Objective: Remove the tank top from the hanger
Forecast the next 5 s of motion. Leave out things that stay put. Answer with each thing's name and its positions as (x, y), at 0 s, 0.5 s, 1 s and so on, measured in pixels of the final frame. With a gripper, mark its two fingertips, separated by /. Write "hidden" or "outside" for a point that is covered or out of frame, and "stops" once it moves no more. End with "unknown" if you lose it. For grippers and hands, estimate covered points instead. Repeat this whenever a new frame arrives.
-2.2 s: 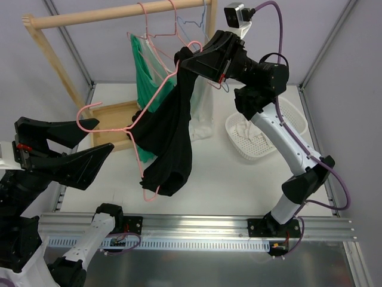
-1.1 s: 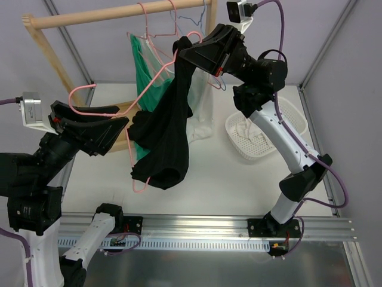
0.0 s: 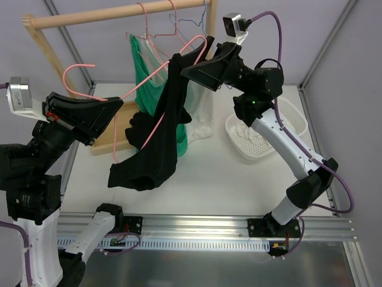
black tank top: (155, 129) (150, 132) (149, 135) (159, 138) (170, 139) (172, 143) (168, 159) (168, 173) (171, 177) stops
pink wire hanger: (140, 102) (135, 99) (137, 102) (144, 114) (154, 125) (161, 125) (160, 113) (147, 102) (126, 102) (110, 108) (104, 111)
robot's left gripper: (120, 97)/(120, 98) (112, 94)/(112, 95) (115, 96)/(115, 96) (121, 102)/(122, 102) (133, 115)/(133, 115) (140, 126)/(140, 126) (135, 98)/(135, 98) (127, 87)/(127, 88) (112, 93)/(112, 93) (97, 93)/(98, 93) (92, 98)/(93, 98)
robot's right gripper: (182, 69)/(170, 62) (192, 106)/(181, 88) (177, 102)/(177, 102) (203, 105)/(203, 105) (242, 88)/(242, 87) (243, 72)/(243, 72) (202, 129)/(202, 129) (179, 176)/(179, 176) (187, 185)/(189, 182) (183, 192)/(197, 178) (180, 194)/(194, 182)

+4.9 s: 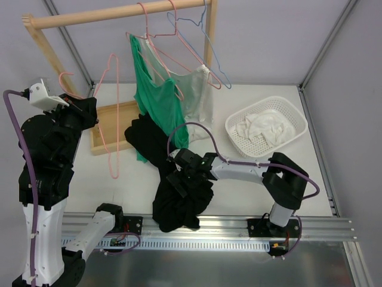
black tank top: (173, 178) (174, 180) (203, 171) (255, 127) (267, 93) (283, 85) (271, 99) (261, 116) (259, 122) (258, 127) (258, 128)
pink wire hanger: (104, 112) (106, 107) (109, 88) (111, 67) (114, 58) (112, 53) (114, 56) (105, 60) (104, 59) (110, 59) (109, 59)
robot's left gripper: (93, 98)/(94, 97) (96, 92)/(97, 91) (102, 67)/(102, 67) (99, 43)/(100, 43) (106, 29)/(107, 29) (102, 30)/(103, 29) (105, 38)/(108, 37) (96, 37)/(101, 35) (74, 46)/(79, 43) (69, 41)/(87, 32) (111, 27)/(135, 24)
robot's right gripper: (180, 195)/(194, 181) (190, 193)/(191, 193) (217, 163)/(219, 162) (268, 80)/(270, 80) (292, 46)/(293, 46) (304, 40)/(306, 40) (284, 76)/(286, 76) (276, 100)/(277, 101) (273, 104)/(277, 106) (267, 102)/(284, 109) (269, 103)/(286, 110)

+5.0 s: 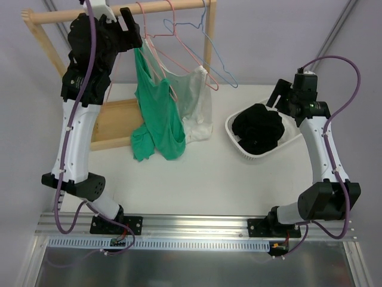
green tank top: (156, 110) (156, 110) (156, 110) (156, 110) (155, 110) (154, 108) (149, 105) (142, 106) (134, 115) (130, 121) (129, 123)
pink wire hanger: (151, 53) (151, 53) (151, 53) (149, 55) (146, 59) (141, 56) (129, 57) (114, 66) (102, 85) (96, 97) (94, 99)
white tank top: (186, 97) (186, 97) (186, 97) (184, 102) (180, 109) stops
robot's left gripper: (113, 28)/(137, 25) (124, 32)/(150, 30) (134, 35)/(158, 33) (138, 36)/(150, 34) (142, 34)/(143, 34) (137, 29)/(138, 28) (122, 23)/(123, 23) (107, 34)/(108, 34) (94, 56)/(95, 56) (82, 75)/(83, 75) (83, 76)/(84, 76)
robot's right gripper: (269, 102)/(286, 110) (270, 101)/(288, 109) (270, 101)/(288, 109) (272, 101)/(290, 109) (272, 101)/(290, 109) (272, 100)/(289, 108) (261, 102)/(278, 108) (232, 119)/(247, 120) (203, 123)/(216, 121) (185, 124)/(199, 122) (175, 124)/(189, 121)

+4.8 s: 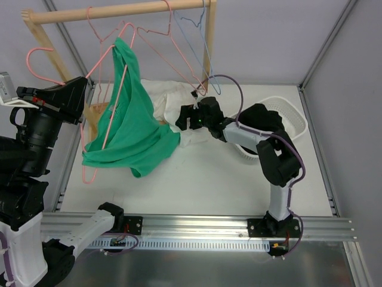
pink wire hanger: (94, 99) (94, 99) (95, 99) (99, 100) (101, 100) stops
white tank top: (180, 112) (178, 111) (177, 109) (193, 113) (226, 109) (269, 91) (275, 93) (267, 118) (261, 135) (263, 134) (264, 133)
robot's left gripper: (83, 76)/(84, 76) (83, 76)/(84, 76) (83, 77)/(85, 77) (89, 77)/(90, 77) (89, 76)/(90, 76) (90, 76)/(91, 76) (94, 71)/(95, 71) (92, 72)/(93, 72) (92, 75)/(93, 75) stops
robot's right gripper: (176, 123)/(190, 120) (186, 125)/(186, 125) (183, 123)/(183, 123) (209, 107)/(210, 107) (253, 71)/(253, 71) (302, 15)/(302, 15) (319, 15)/(319, 16) (282, 100)/(282, 100) (268, 134)/(268, 135) (273, 121)/(276, 123) (277, 99)/(291, 105)

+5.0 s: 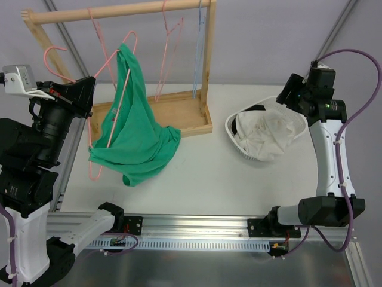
green tank top: (133, 128) (132, 138) (136, 160) (139, 173) (142, 171) (146, 167) (151, 163) (148, 169) (139, 179) (135, 184) (133, 185)
pink wire hanger: (103, 99) (99, 115) (104, 138) (108, 147) (113, 141) (115, 142) (119, 144) (118, 125) (118, 111) (116, 110) (110, 106)
robot's left gripper: (91, 76)/(92, 76) (88, 94)/(89, 94) (97, 129)/(97, 129) (97, 133)/(98, 134) (104, 125)/(104, 125) (106, 125)/(107, 126) (116, 130)/(116, 131) (102, 109)/(102, 110) (115, 80)/(115, 80) (108, 88)/(109, 88) (101, 81)/(102, 81)
robot's right gripper: (278, 98)/(293, 104) (240, 87)/(250, 83) (205, 102)/(206, 89) (187, 128)/(184, 107) (168, 127)/(168, 120) (185, 102)/(185, 102) (203, 82)/(203, 82) (197, 95)/(197, 95) (161, 155)/(161, 154) (154, 182)/(154, 181) (136, 198)/(137, 174)

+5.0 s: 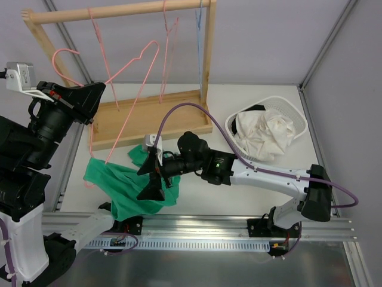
green tank top: (133, 185) (134, 182) (133, 183) (144, 193) (179, 179) (216, 139) (230, 81) (259, 72) (265, 102) (260, 122) (257, 129)
pink wire hanger: (110, 106) (109, 101) (106, 96) (104, 88) (104, 84) (117, 78) (126, 66) (134, 58) (137, 56) stops
robot's left gripper: (102, 82)/(103, 82) (100, 76)/(101, 76) (97, 72)/(98, 72) (89, 62)/(90, 62) (92, 60)/(93, 60) (108, 49)/(109, 48) (122, 40)/(123, 40) (126, 25)/(127, 24) (130, 26)/(131, 26) stops
robot's right gripper: (137, 197)/(138, 174) (126, 193)/(130, 169) (122, 194)/(122, 194) (129, 210)/(129, 209) (179, 174)/(179, 174) (218, 90)/(218, 90) (243, 3)/(244, 3) outside (294, 53)/(294, 53) (276, 108)/(276, 108) (259, 132)/(259, 132)

